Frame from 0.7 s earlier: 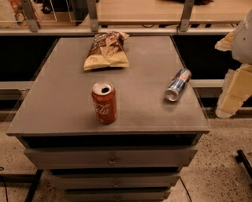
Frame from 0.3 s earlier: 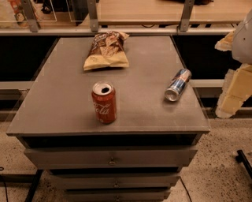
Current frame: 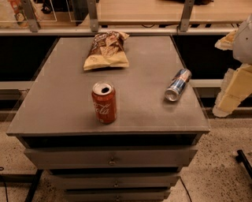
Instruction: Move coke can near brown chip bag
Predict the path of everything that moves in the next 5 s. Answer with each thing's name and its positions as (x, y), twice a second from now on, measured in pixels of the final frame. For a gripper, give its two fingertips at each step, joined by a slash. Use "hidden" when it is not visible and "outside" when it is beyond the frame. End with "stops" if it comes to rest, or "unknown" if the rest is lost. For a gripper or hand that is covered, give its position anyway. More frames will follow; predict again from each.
robot gripper with yellow fingers: (218, 114)/(216, 46) (188, 112)/(193, 53) (163, 115)/(169, 59) (145, 119)/(151, 63) (138, 120)/(143, 64) (124, 128)/(126, 68) (119, 136)/(120, 74) (114, 140)/(116, 77) (114, 135)/(113, 74) (114, 128)/(110, 70) (110, 123)/(109, 73)

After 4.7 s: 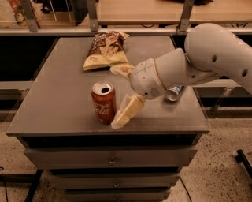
red coke can: (104, 103) (104, 104) (103, 104) (103, 105) (102, 105) (101, 101) (101, 93) (107, 78) (110, 69) (113, 66) (115, 64)
robot gripper with yellow fingers: (115, 126)/(111, 69) (108, 122)/(108, 76) (101, 117)/(106, 82) (96, 114)/(104, 86) (95, 112)/(103, 86) (95, 109)/(102, 83) (95, 101)/(102, 75) (101, 86)/(108, 60) (104, 76)/(111, 52) (107, 72)/(114, 50) (109, 70)/(116, 49)

